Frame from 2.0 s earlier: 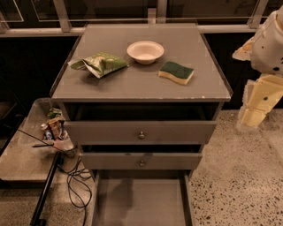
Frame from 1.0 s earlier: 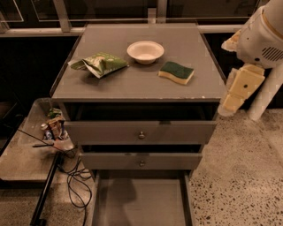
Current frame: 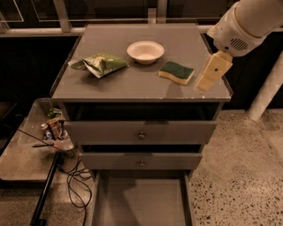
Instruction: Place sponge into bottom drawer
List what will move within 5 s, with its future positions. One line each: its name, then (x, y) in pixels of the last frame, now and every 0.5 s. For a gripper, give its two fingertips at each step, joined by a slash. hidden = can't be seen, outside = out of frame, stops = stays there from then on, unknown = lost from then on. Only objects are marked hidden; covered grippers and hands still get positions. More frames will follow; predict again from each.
robot gripper: (199, 90)/(207, 34) (193, 85)/(201, 31) (187, 79)/(195, 30) (182, 79)/(189, 35) (176, 80)/(184, 43) (172, 84)/(181, 49) (169, 87)/(179, 54) (168, 91)/(178, 59) (167, 91)/(177, 62) (167, 89)/(175, 64) (168, 84)/(173, 68)

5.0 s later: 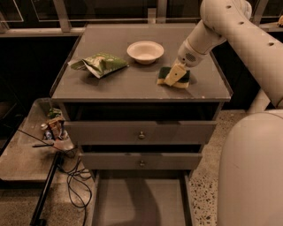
green and yellow sponge: (174, 77) (174, 77) (175, 77) (177, 75) (183, 75) (187, 86) (184, 109) (179, 115) (165, 135) (160, 154) (160, 162)
robot gripper: (168, 84)/(173, 68) (168, 84)/(174, 68) (168, 84)/(174, 68) (171, 82)/(176, 65) (176, 84)/(180, 64) (179, 94)/(184, 72) (176, 118)/(181, 96) (170, 123)/(175, 102) (157, 143)/(163, 123) (152, 161)/(159, 142) (153, 169)/(160, 150)

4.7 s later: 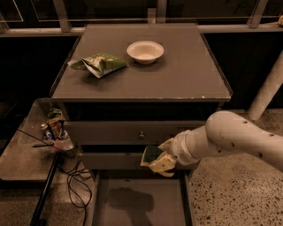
green and yellow sponge: (158, 161) (161, 163) (164, 165) (165, 169) (164, 176) (163, 184) (163, 188) (163, 190) (162, 191) (161, 192) (160, 193)
robot gripper: (151, 168)/(157, 148) (154, 169)/(161, 151) (156, 170)/(164, 153) (158, 174)/(166, 157) (157, 181)/(165, 166) (157, 188)/(164, 174) (157, 192)/(164, 179) (158, 194)/(164, 181) (157, 195)/(163, 182) (156, 197)/(163, 183) (155, 198)/(162, 184)

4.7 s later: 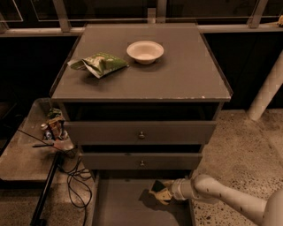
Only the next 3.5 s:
green and yellow sponge: (161, 192) (160, 193) (159, 194) (158, 196) (157, 198) stops
robot gripper: (156, 197)/(162, 183) (155, 198)/(161, 185) (154, 199)/(161, 186) (153, 200)/(160, 187) (153, 202)/(159, 189) stops

